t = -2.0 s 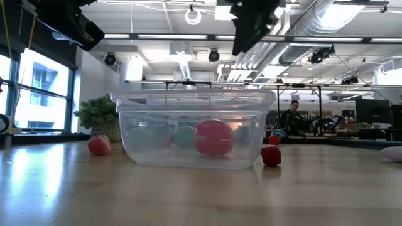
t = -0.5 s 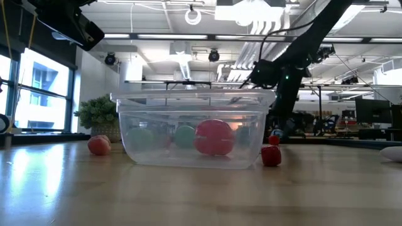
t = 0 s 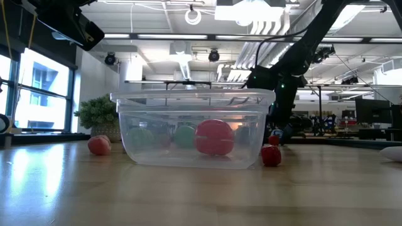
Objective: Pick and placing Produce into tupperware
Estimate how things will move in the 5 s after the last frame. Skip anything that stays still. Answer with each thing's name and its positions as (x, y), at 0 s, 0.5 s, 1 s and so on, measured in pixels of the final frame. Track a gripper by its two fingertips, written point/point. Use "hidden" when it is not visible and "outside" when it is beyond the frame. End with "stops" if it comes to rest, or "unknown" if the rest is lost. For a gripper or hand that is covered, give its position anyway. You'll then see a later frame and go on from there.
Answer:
red strawberry: (274, 141) (274, 141) (274, 141) (274, 141) (261, 97) (242, 70) (216, 82) (190, 94) (192, 112) (194, 131) (190, 142)
large red tomato: (214, 137) (214, 137) (214, 137) (214, 137) (214, 137) (214, 137) (214, 137) (214, 137) (220, 137) (226, 137) (227, 138)
robot's right gripper: (262, 144)/(280, 145) (264, 144)/(278, 145) (267, 144)/(276, 145) (266, 144)/(274, 145) (257, 116)/(264, 117) (236, 21)/(240, 28) (211, 15)/(212, 25) (188, 89)/(191, 94) (177, 129)/(180, 130) (181, 133)/(183, 134) (177, 131)/(180, 131)

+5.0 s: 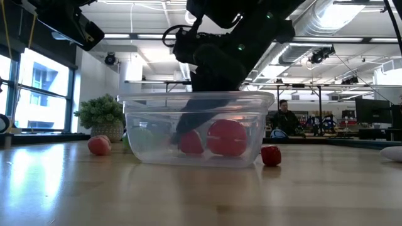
red cherry: (271, 156) (271, 156) (271, 156) (271, 156) (271, 156) (270, 155) (269, 154) (280, 153) (294, 152) (306, 152) (306, 153)
robot's right gripper: (177, 131)/(180, 131) (191, 52)/(195, 57) (281, 29)/(284, 36) (305, 91)/(304, 102) (322, 144)/(309, 141) (276, 169)/(270, 161) (266, 167)/(265, 163) (265, 165)/(264, 163) (279, 174)/(276, 169) (317, 172)/(312, 166) (315, 174)/(311, 168)

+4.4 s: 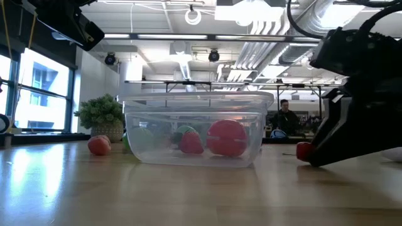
red cherry: (306, 152) (306, 153) (305, 154) (305, 155) (305, 155) (305, 154) (306, 154) (306, 154) (306, 99) (277, 54) (230, 63)
robot's right gripper: (315, 172)/(310, 166) (315, 174)/(311, 168) (310, 172)/(307, 167) (298, 168)/(299, 166) (297, 169)/(298, 167) (299, 170)/(299, 168) (300, 170)/(300, 168) (300, 170)/(300, 168) (303, 125)/(302, 126) (268, 15)/(267, 21) (214, 61)/(214, 65)

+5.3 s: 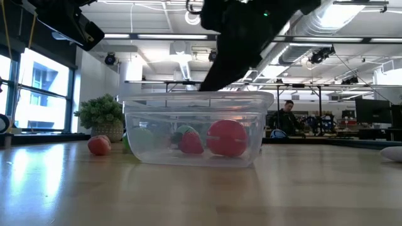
red cherry: (207, 90) (204, 107) (202, 124) (210, 144) (205, 145) stops
robot's right gripper: (201, 93)/(201, 95) (194, 128)/(195, 127) (196, 129)/(197, 129) (195, 123)/(196, 123) (221, 37)/(223, 39) (257, 99)/(258, 100) (261, 121)/(264, 121) (255, 140)/(257, 137) (249, 149)/(250, 145) (257, 154)/(258, 151) (258, 155)/(260, 154)

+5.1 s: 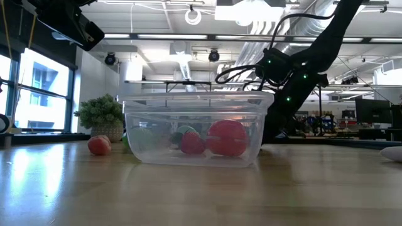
dark berry: (253, 141) (253, 141) (253, 141) (247, 110) (209, 33) (205, 85) (204, 106) (203, 127) (201, 144) (199, 144) (197, 144)
robot's right gripper: (258, 155)/(260, 154) (257, 155)/(259, 154) (254, 147)/(256, 147) (240, 121)/(241, 122) (207, 33)/(206, 38) (202, 86)/(201, 89) (205, 122)/(204, 124) (205, 122)/(205, 123) (205, 122)/(205, 124) (203, 63)/(205, 66) (229, 63)/(234, 66)

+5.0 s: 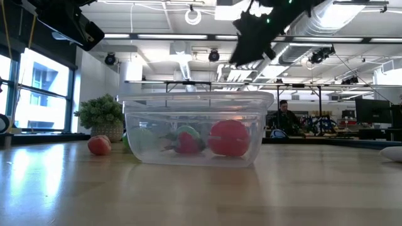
robot's right gripper: (229, 63)/(234, 66) (235, 94)/(241, 95) (235, 112)/(243, 114) (242, 114)/(250, 114) (240, 120)/(253, 121) (233, 122)/(253, 123) (231, 132)/(253, 133) (232, 140)/(254, 141) (232, 139)/(254, 141) (232, 139)/(252, 141) (234, 139)/(250, 141)

